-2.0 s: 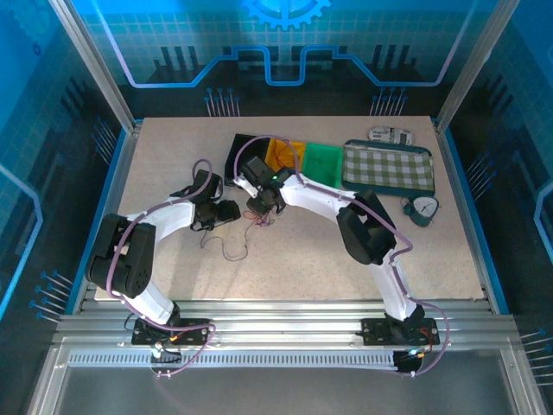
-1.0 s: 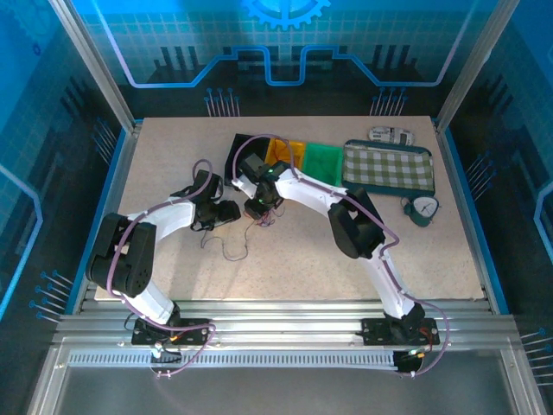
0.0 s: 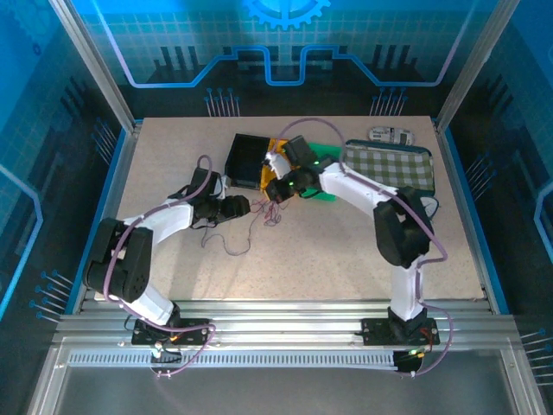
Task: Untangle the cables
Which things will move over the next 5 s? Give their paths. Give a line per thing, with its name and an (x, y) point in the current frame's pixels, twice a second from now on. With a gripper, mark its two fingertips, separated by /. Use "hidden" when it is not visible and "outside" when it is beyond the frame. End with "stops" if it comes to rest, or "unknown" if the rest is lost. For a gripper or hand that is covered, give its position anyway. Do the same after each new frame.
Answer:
red cable: (272, 187) (274, 182) (275, 178) (276, 174) (281, 170) (291, 162) (294, 157) (289, 158) (285, 164) stops
purple cable: (239, 234) (240, 234) (242, 233) (243, 231) (240, 228) (223, 229) stops
purple cable: (273, 214) (274, 216) (274, 218) (276, 218) (269, 213) (242, 209) (238, 206) (240, 206) stops
robot's left gripper: (233, 213)/(247, 209) (242, 205)/(255, 201) (250, 206)/(262, 203) (259, 215)/(271, 215) (267, 213)/(267, 213) (217, 214)/(217, 214) (227, 211)/(227, 211) stops
robot's right gripper: (268, 196)/(268, 196) (268, 200)/(268, 200) (277, 185)/(277, 185) (279, 179)/(279, 179) (280, 178)/(280, 178) (321, 161)/(321, 161) (319, 158)/(319, 158) (292, 142)/(292, 142) (281, 158)/(293, 158) (317, 139)/(330, 140) (315, 145)/(325, 145)

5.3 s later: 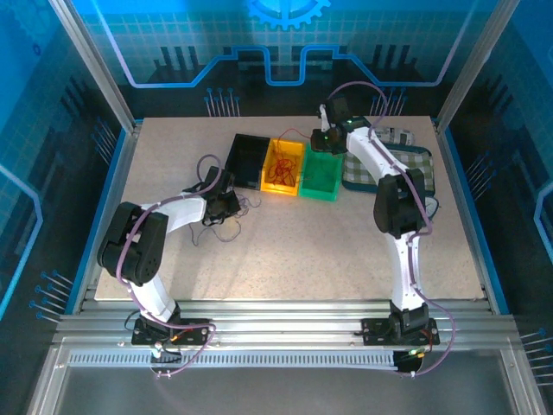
robot's right gripper: (315, 145)/(321, 145) (314, 145)/(314, 145) (294, 149)/(294, 149) (284, 171)/(284, 171) (279, 182)/(279, 182) (278, 163)/(278, 163) (279, 168)/(280, 168) (282, 175)/(284, 175) (288, 179)/(290, 179) (286, 181)/(293, 179) (282, 168)/(291, 166)

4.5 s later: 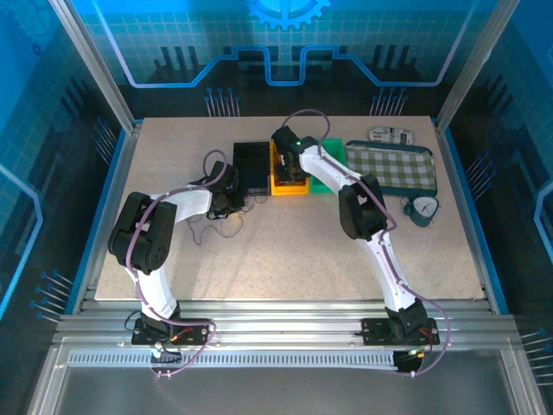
purple cable: (220, 225) (220, 225) (220, 225) (223, 225) (228, 225) (231, 225) (232, 225) (232, 224) (230, 195) (228, 157) (200, 142)
purple cable: (249, 202) (249, 202) (249, 202) (254, 203) (266, 207) (271, 209) (271, 209) (270, 209) (268, 208) (276, 221) (234, 203)
robot's left gripper: (236, 206)/(236, 206) (237, 206)/(237, 206) (237, 206)/(237, 206) (239, 206)/(239, 206) (254, 206)/(264, 204) (231, 210)/(246, 207) (205, 233)/(223, 228) (209, 232)/(209, 232) (197, 175)/(197, 175) (194, 106)/(194, 106) (176, 80)/(176, 80)
robot's right gripper: (286, 181)/(293, 179) (282, 168)/(291, 166) (282, 169)/(295, 166) (285, 153)/(302, 150) (269, 190)/(283, 185) (267, 199)/(280, 194) (264, 204)/(276, 199) (262, 202)/(274, 198) (267, 213)/(277, 209) (282, 227)/(291, 222) (292, 229)/(302, 226)

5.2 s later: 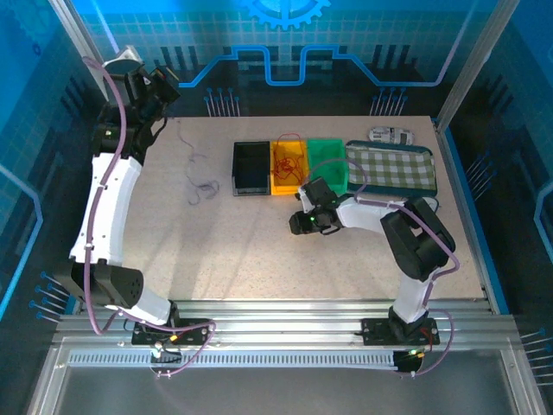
purple cable: (182, 140) (203, 109) (211, 116) (219, 124) (226, 131) (266, 154) (263, 169) (252, 169) (254, 148) (251, 136) (249, 140)
purple cable: (204, 188) (205, 152) (203, 175) (201, 198) (200, 221) (259, 220) (285, 218) stops
robot's left gripper: (168, 76)/(168, 76) (197, 69)/(197, 69) (188, 62)/(188, 62) (206, 73)/(206, 73) (227, 88)/(227, 88) (286, 132)/(286, 132) (254, 160)/(254, 160) (241, 144)/(241, 144) (244, 109)/(244, 109) (240, 95)/(240, 95) (240, 94)/(240, 94)
robot's right gripper: (295, 228)/(305, 226) (296, 224)/(307, 220) (267, 189)/(280, 182) (236, 194)/(246, 183) (217, 196)/(222, 187) (285, 196)/(299, 191) (295, 198)/(311, 192) (292, 209)/(307, 204) (294, 211)/(309, 206) stops

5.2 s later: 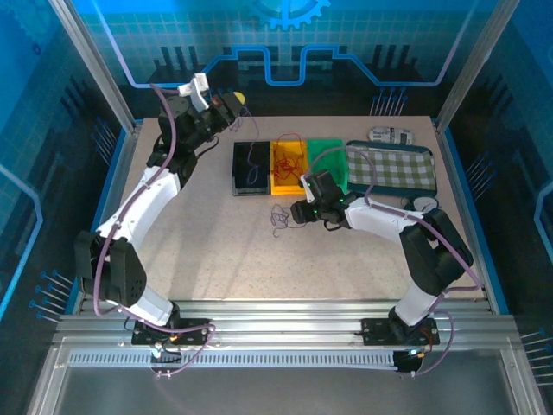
purple cable: (248, 142) (248, 136) (250, 148) (247, 140) (243, 139) (245, 145) (254, 162) (253, 164) stops
purple cable: (284, 218) (284, 218) (284, 218) (284, 218) (284, 218) (284, 218) (284, 218) (284, 218) (284, 219) (283, 220) (271, 201)
robot's left gripper: (241, 96)/(241, 96) (243, 101)/(243, 101) (245, 126)/(245, 126) (234, 110)/(234, 110) (226, 103)/(226, 103) (232, 112)/(232, 112) (252, 145)/(252, 145) (240, 145)/(243, 142) (233, 141)/(249, 131) (191, 195)/(204, 180) (192, 198)/(204, 183)
robot's right gripper: (297, 211)/(312, 206) (297, 212)/(313, 207) (300, 211)/(316, 206) (300, 211)/(316, 206) (300, 211)/(316, 206) (300, 211)/(316, 206) (300, 211)/(316, 206) (300, 211)/(315, 207) (288, 213)/(303, 207) (276, 221)/(292, 213) (282, 220)/(282, 220)

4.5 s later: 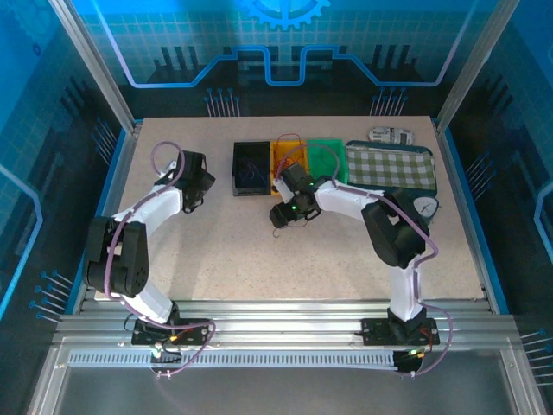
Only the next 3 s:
purple cable: (283, 220) (271, 201) (258, 183) (248, 168) stops
robot's left gripper: (191, 195)/(204, 180) (192, 198)/(204, 183) (195, 198)/(206, 182) (194, 196)/(205, 180) (190, 190)/(205, 176) (148, 204)/(173, 188) (150, 207)/(177, 194)
robot's right gripper: (276, 221)/(292, 213) (282, 220)/(282, 220) (249, 167)/(249, 167) (251, 162)/(264, 159) (295, 163)/(312, 160) (356, 191)/(386, 187) (360, 200)/(389, 197)

